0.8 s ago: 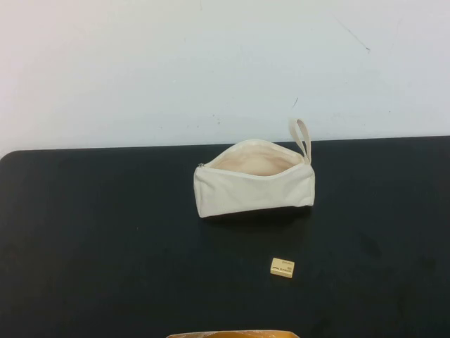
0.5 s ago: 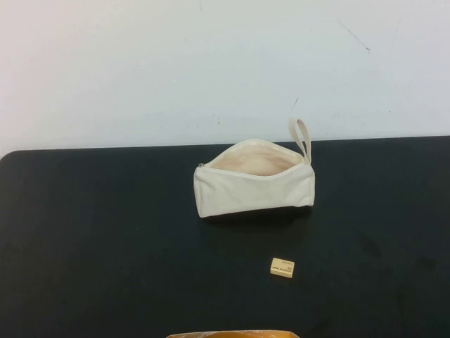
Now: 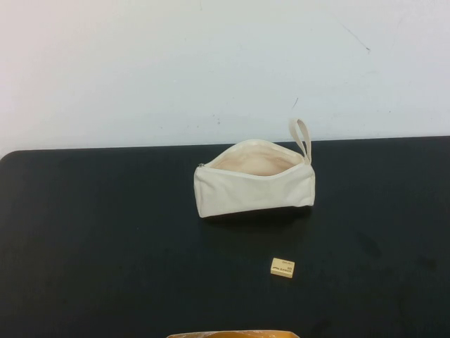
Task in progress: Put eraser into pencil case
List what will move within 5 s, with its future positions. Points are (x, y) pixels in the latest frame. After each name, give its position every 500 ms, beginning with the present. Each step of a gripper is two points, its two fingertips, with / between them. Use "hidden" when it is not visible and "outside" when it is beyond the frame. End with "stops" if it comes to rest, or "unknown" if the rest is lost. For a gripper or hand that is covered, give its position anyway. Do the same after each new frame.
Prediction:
small tan eraser: (283, 268) (283, 268) (283, 268) (283, 268) (283, 268) (283, 268) (283, 268) (283, 268) (283, 268) (285, 259) (240, 138)
robot's right gripper: outside outside outside outside outside (402, 243)/(402, 243) (302, 273)/(301, 258) (285, 274)/(284, 247) (281, 282)/(282, 257) (283, 267)/(285, 256) (236, 145)/(242, 133)

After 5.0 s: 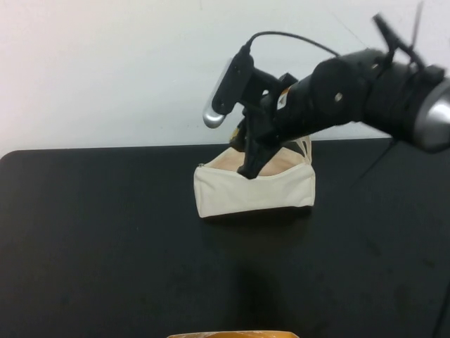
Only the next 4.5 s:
robot's right gripper: (236, 145)/(242, 133) (237, 164)/(247, 148) (343, 125)/(343, 125) outside outside outside outside stops

